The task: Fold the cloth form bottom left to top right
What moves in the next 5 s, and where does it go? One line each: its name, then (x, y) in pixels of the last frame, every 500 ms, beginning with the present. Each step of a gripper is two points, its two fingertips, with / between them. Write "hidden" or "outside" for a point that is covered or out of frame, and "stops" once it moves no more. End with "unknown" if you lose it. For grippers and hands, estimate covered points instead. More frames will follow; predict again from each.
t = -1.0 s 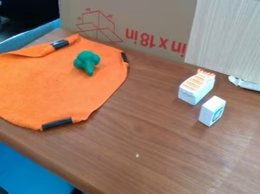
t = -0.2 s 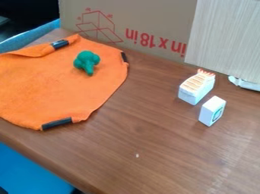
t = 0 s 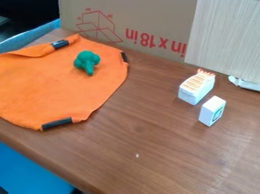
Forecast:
orange cloth: (56, 81) (56, 81) (56, 81) (56, 81) (56, 81) (56, 82) (54, 82) (52, 82) (52, 81) (63, 79) (70, 77)
green toy broccoli: (87, 62) (87, 62) (87, 62) (87, 62) (87, 62) (86, 62) (84, 62) (81, 63) stops
black robot gripper: outside outside outside outside outside outside outside outside outside (22, 26)/(31, 24) (43, 22)/(53, 21)

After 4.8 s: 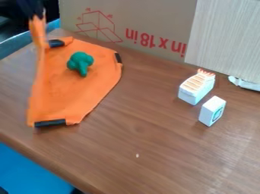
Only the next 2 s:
orange cloth: (68, 78) (72, 76) (77, 72) (79, 72) (79, 73)
black robot gripper: (32, 20)/(41, 19) (61, 26)/(69, 25) (86, 34)/(94, 34) (93, 41)/(103, 39) (71, 28)/(94, 20)

